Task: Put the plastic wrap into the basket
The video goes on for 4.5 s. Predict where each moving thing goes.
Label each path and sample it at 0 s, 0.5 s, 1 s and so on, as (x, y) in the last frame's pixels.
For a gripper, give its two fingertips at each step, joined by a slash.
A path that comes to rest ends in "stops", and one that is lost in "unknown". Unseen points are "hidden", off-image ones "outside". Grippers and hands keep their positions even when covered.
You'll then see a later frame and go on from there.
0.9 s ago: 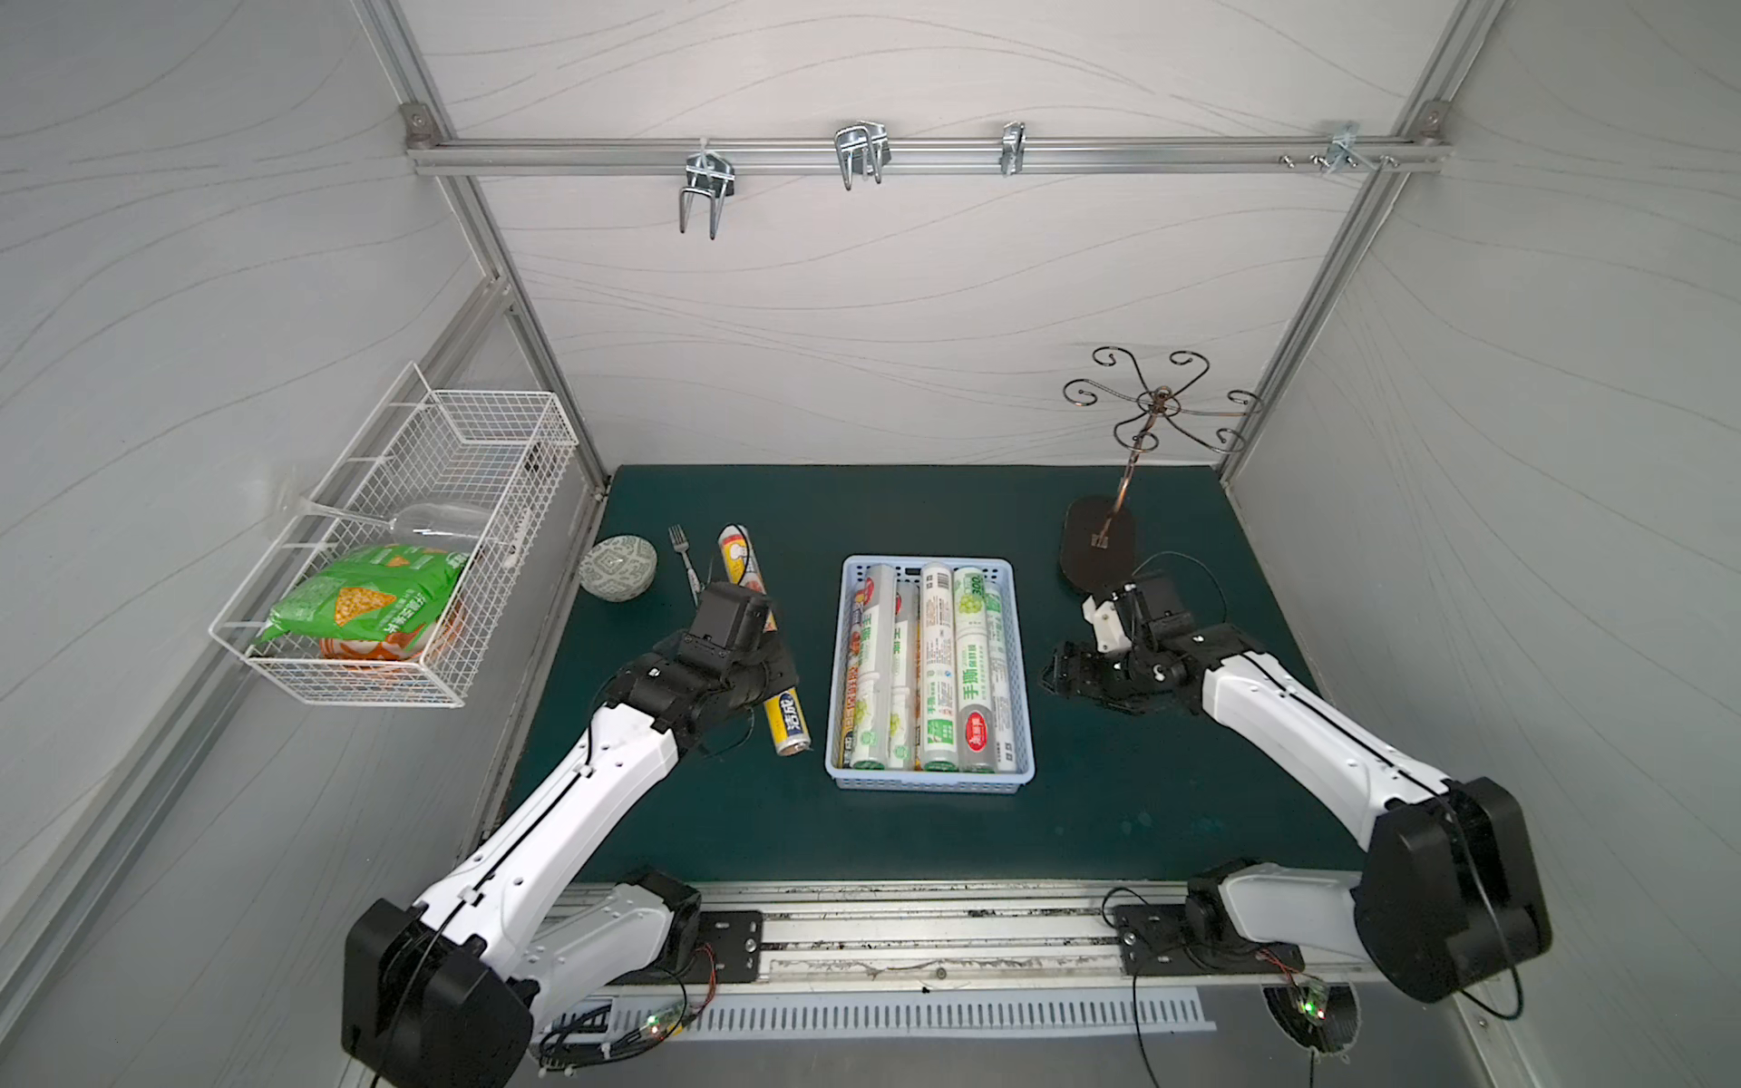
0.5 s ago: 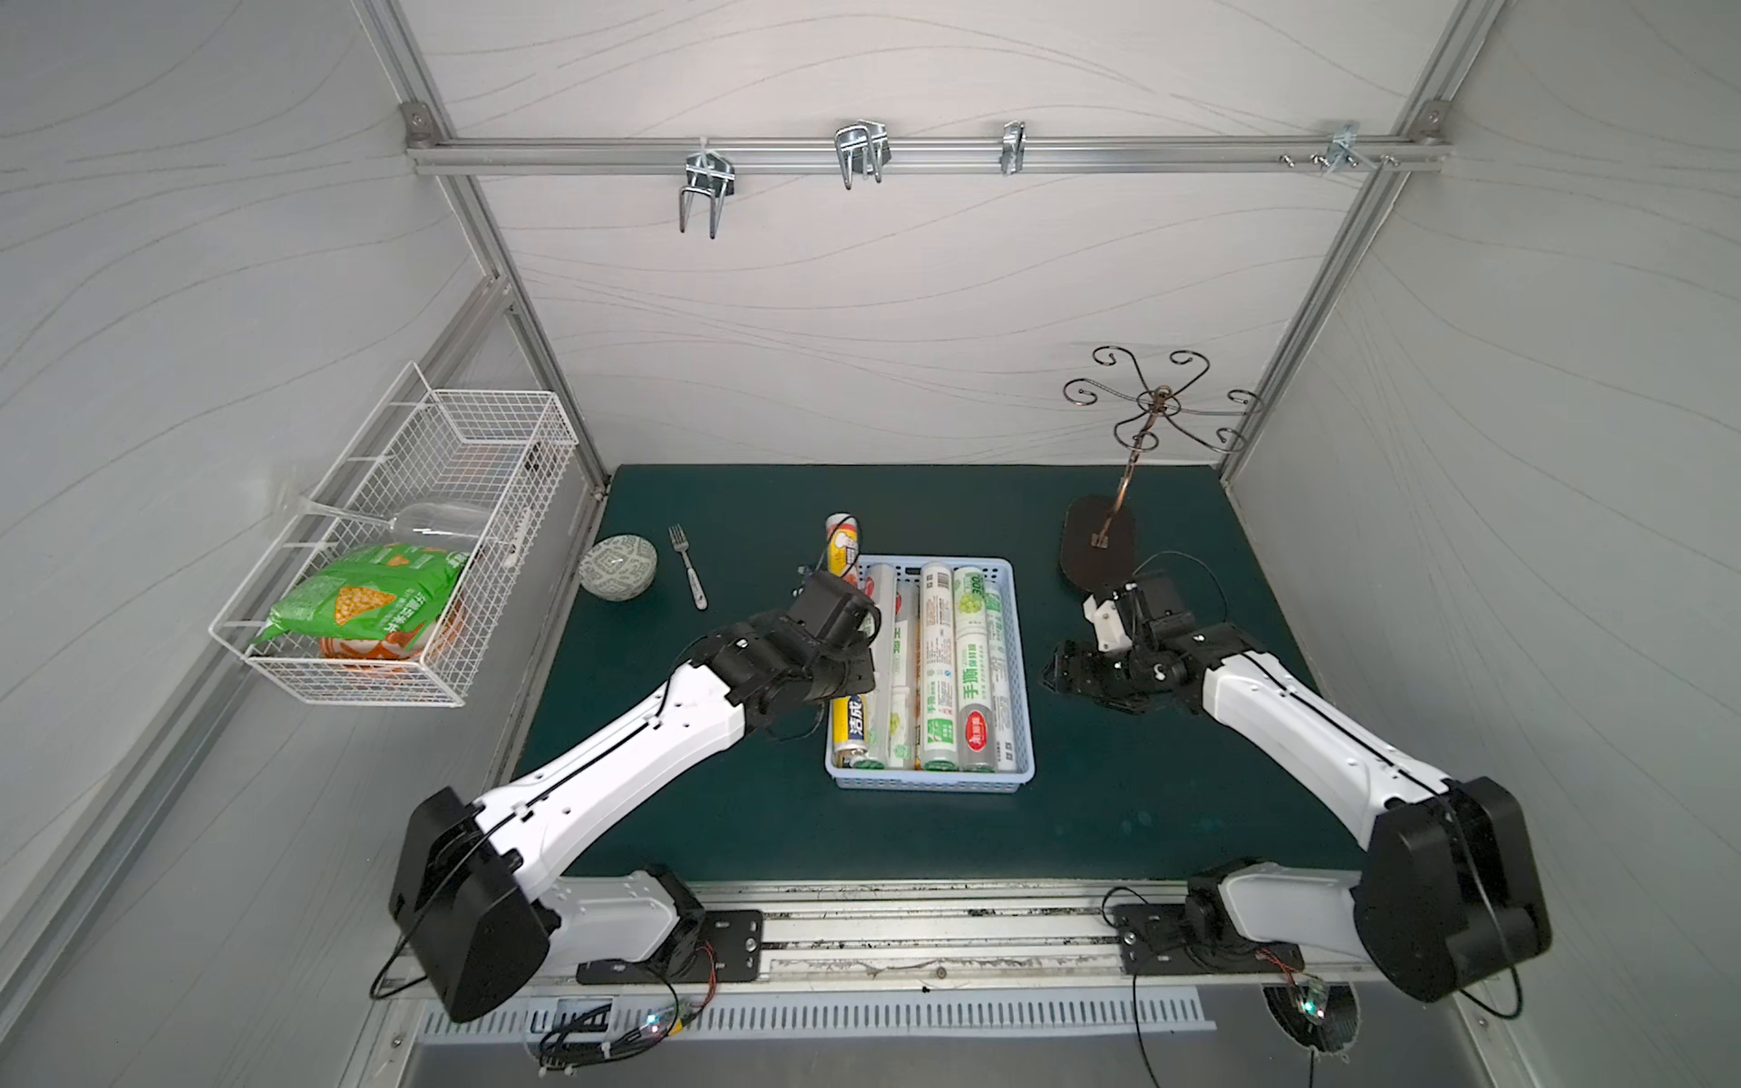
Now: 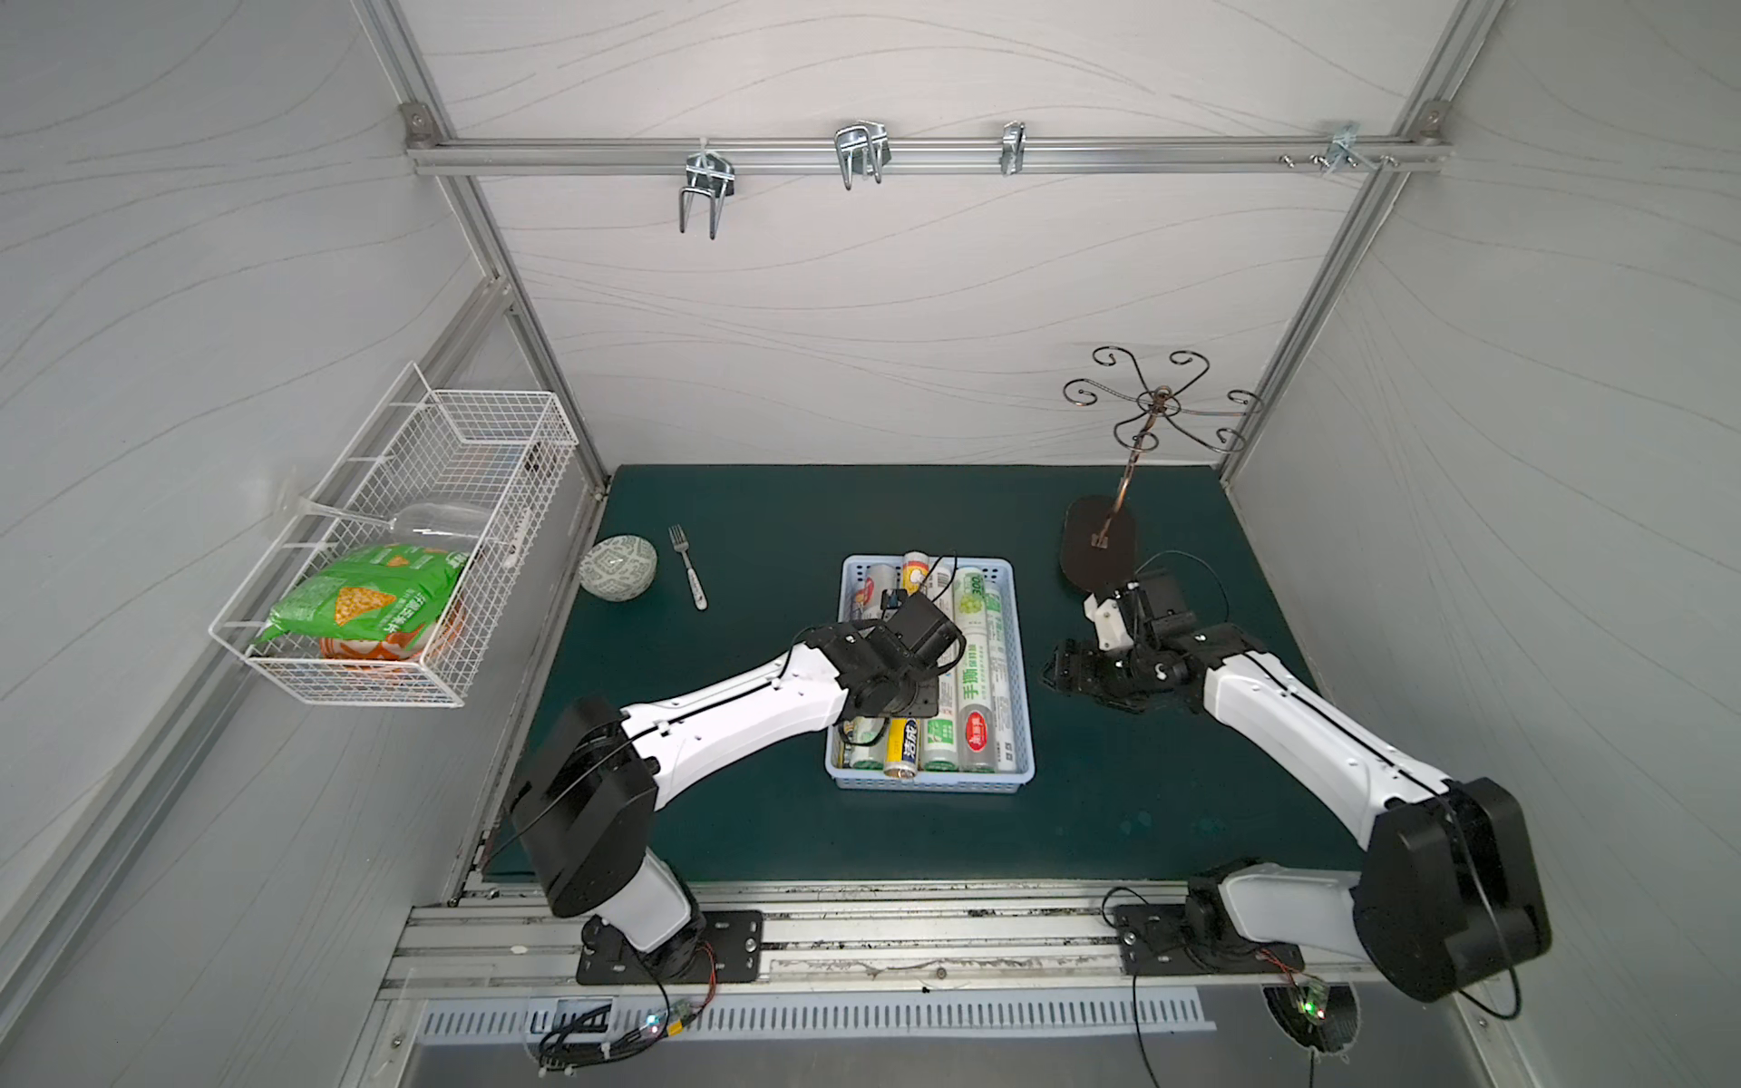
robot's left gripper: (895, 691)/(924, 691) (892, 681)/(931, 680) (900, 672)/(923, 671) (901, 664)/(918, 663) (848, 622)/(897, 619) (703, 632)/(775, 627) (635, 657)/(702, 638) (647, 642)/(710, 625) (658, 631)/(723, 617) unknown
robot's right gripper: (1041, 677)/(1087, 690) (1041, 677)/(1087, 690) (1041, 677)/(1086, 691) (1042, 677)/(1087, 691) (1055, 666)/(1104, 678) (1090, 632)/(1156, 638) (1125, 632)/(1188, 646) (1118, 616)/(1177, 626) (1090, 617)/(1149, 616) unknown

